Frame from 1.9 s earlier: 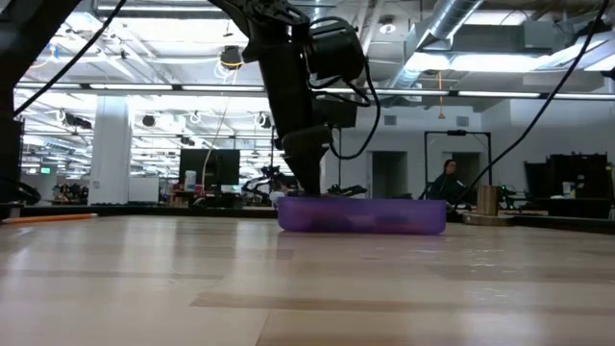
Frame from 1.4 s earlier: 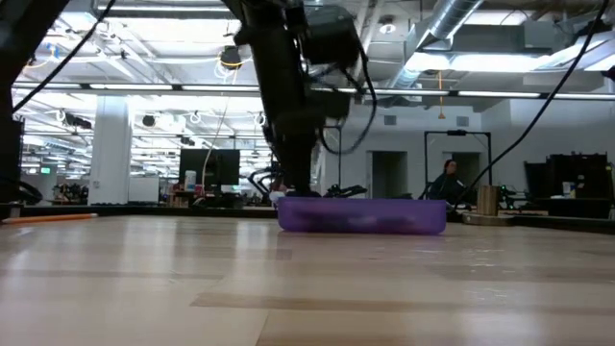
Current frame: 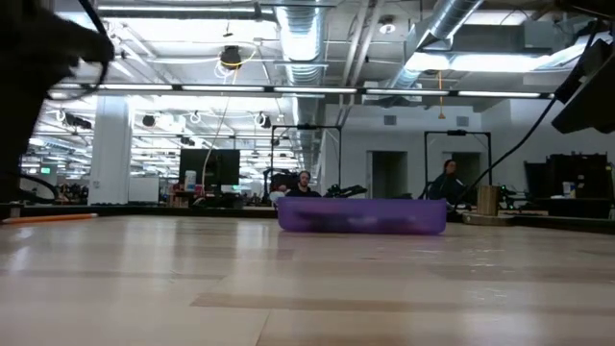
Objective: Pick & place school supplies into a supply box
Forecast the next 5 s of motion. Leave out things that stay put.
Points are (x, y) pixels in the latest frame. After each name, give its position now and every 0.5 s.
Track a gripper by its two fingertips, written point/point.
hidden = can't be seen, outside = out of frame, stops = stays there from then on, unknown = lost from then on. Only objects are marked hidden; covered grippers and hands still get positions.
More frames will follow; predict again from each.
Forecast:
dark pen: hidden hidden hidden (1, 223) (2, 223) (7, 224) (11, 224) (52, 200) (136, 176) (232, 162) (316, 155)
robot's left gripper: outside/(13, 153) outside/(37, 197) outside outside outside outside outside (28, 212)/(30, 212) (154, 144)/(155, 144) (261, 117)/(262, 117) (306, 159)/(306, 159)
robot's right gripper: (561, 126)/(561, 126) (587, 123)/(587, 123) (573, 126)/(573, 126) (550, 130)/(550, 130) (555, 135)/(555, 135) (570, 139)/(570, 139) (579, 139)/(579, 139) (579, 139)/(579, 139) (579, 140)/(579, 140) (519, 166)/(519, 166) (474, 172)/(474, 172)

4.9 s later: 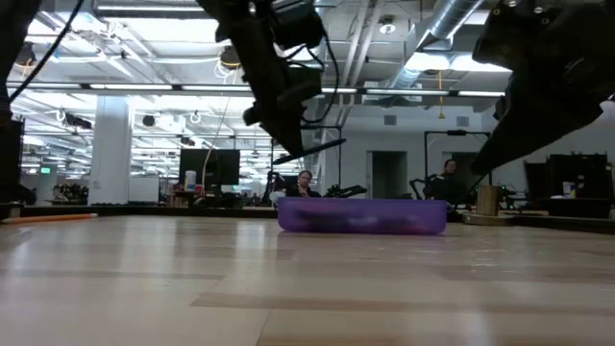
dark pen: (309, 152) (340, 167) (366, 182) (368, 199) (370, 217) stops
robot's left gripper: (299, 156)/(299, 156) (345, 165)/(345, 165) (346, 181)/(346, 181) (345, 180)/(343, 182) (328, 169)/(328, 171) (252, 102)/(258, 102) (122, 145)/(132, 147) (66, 193)/(77, 197) (65, 209)/(74, 213) (62, 218)/(70, 222) (58, 225)/(66, 229)
robot's right gripper: (474, 171)/(474, 171) (475, 175)/(475, 175) (478, 181)/(478, 181) (478, 181)/(478, 181) (478, 181)/(478, 181) (478, 180)/(478, 180) (468, 176)/(468, 176) (467, 176)/(467, 176) (472, 179)/(472, 179) (473, 179)/(473, 179) (480, 183)/(480, 183)

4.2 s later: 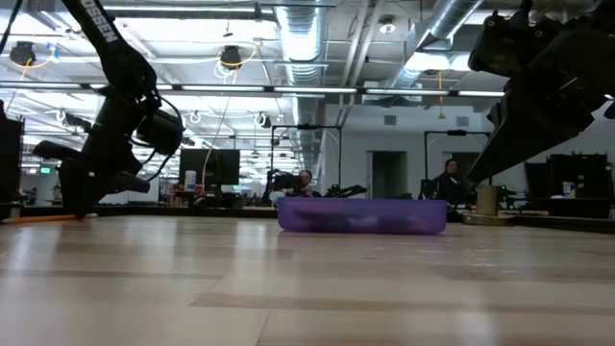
orange pencil: (49, 218) (49, 218) (49, 218) (50, 218) (60, 220) (82, 221) (157, 194) (242, 182) (286, 194) (293, 197) (293, 197)
robot's left gripper: (63, 215)/(72, 218) (59, 222)/(68, 226) (61, 226)/(67, 229) (67, 228)/(69, 229) (90, 226)/(92, 227) (121, 230)/(122, 230) (202, 207)/(202, 207) (260, 142)/(260, 142) (330, 138)/(330, 138) (304, 110)/(304, 110) (285, 130)/(285, 129)
robot's right gripper: (473, 179)/(473, 179) (473, 179)/(473, 179) (479, 182)/(479, 182) (481, 182)/(481, 182) (483, 183)/(483, 183) (490, 186)/(490, 186) (490, 186)/(490, 186) (496, 188)/(496, 188) (509, 190)/(509, 190) (516, 193)/(516, 193) (524, 198)/(524, 198)

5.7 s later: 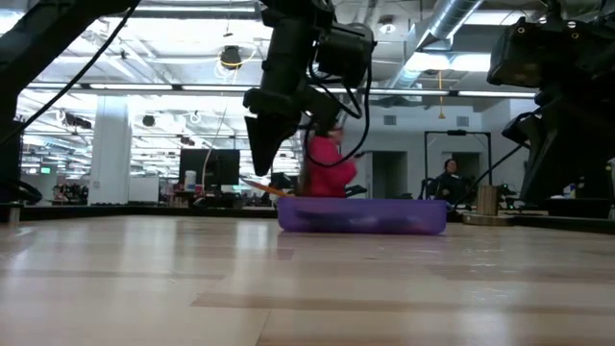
orange pencil: (293, 197) (293, 197) (293, 197) (293, 197) (300, 189) (306, 181) (329, 166) (363, 148) (397, 129) (409, 159) (415, 201)
robot's left gripper: (258, 174)/(254, 175) (267, 179)/(263, 180) (250, 200)/(246, 203) (243, 194)/(237, 197) (252, 194)/(249, 196) (235, 188)/(234, 188) (287, 154)/(287, 155) (328, 152)/(328, 152) (344, 148)/(344, 148) (341, 148)/(341, 149) (337, 57)/(341, 50)

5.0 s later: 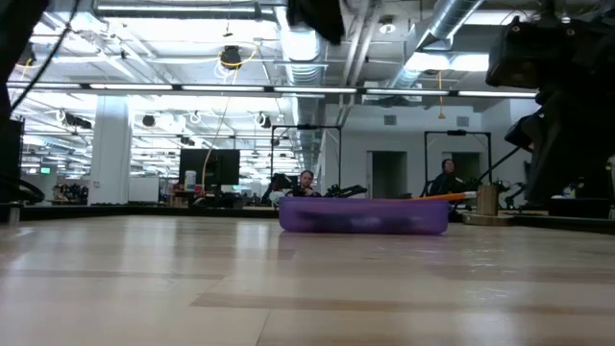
robot's left gripper: (337, 57)/(341, 50) (284, 21)/(285, 8) (201, 58)/(197, 47) (160, 111)/(155, 103) (157, 96)/(148, 88) stops
robot's right gripper: (535, 202)/(535, 202) (500, 23)/(500, 23) (532, 5)/(532, 5) (527, 78)/(527, 78) (556, 66)/(556, 66) stops

